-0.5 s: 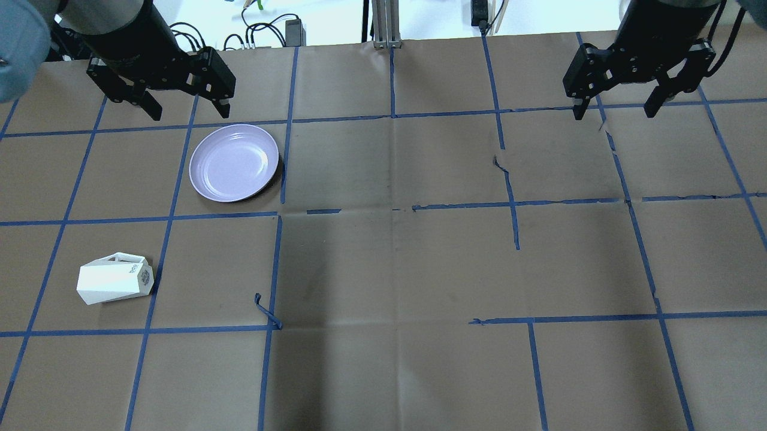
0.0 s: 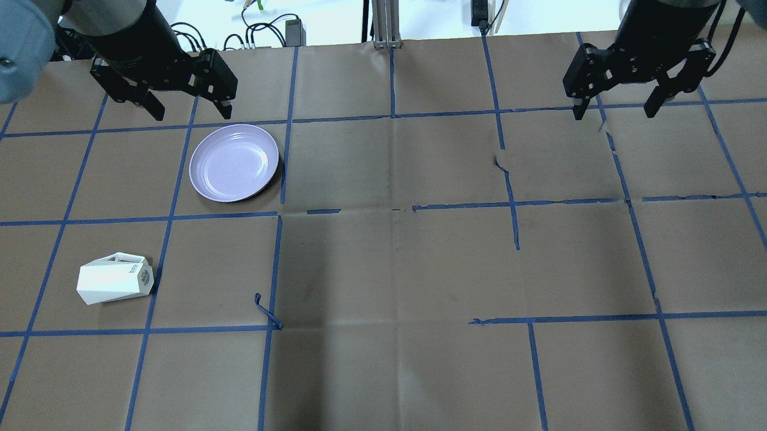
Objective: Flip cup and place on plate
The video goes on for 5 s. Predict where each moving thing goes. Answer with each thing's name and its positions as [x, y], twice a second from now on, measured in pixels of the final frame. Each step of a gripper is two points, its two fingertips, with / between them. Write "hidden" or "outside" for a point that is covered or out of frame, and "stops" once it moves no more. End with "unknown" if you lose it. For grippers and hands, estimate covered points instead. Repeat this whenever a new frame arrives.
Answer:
white faceted cup: [115, 279] [115, 279] [115, 279] [115, 279] [115, 279] [115, 279] [115, 279] [116, 277] [110, 267] [103, 238] [114, 195]
robot's left gripper: [164, 116]/[227, 115] [119, 126]/[180, 124] [2, 165]/[58, 164] outside/[13, 234] [12, 264]/[33, 254] [40, 275]/[49, 265] [72, 286]/[71, 275] [95, 272]/[92, 266] [89, 258]/[89, 257] [76, 229]/[76, 228] [99, 179]/[100, 179]

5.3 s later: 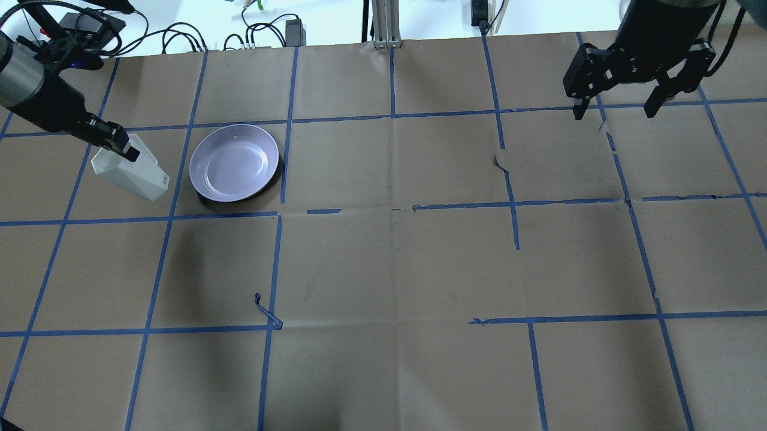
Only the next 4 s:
white faceted cup: [131, 169] [178, 167] [216, 169] [222, 172] [229, 171] stops
robot's left gripper: [131, 159]/[132, 159] [199, 145]/[200, 146] [227, 160]/[228, 160] [232, 164]/[233, 164] [239, 161]/[241, 161] [220, 145]/[250, 160] [206, 141]/[253, 152] [185, 140]/[244, 144] [179, 136]/[240, 140]

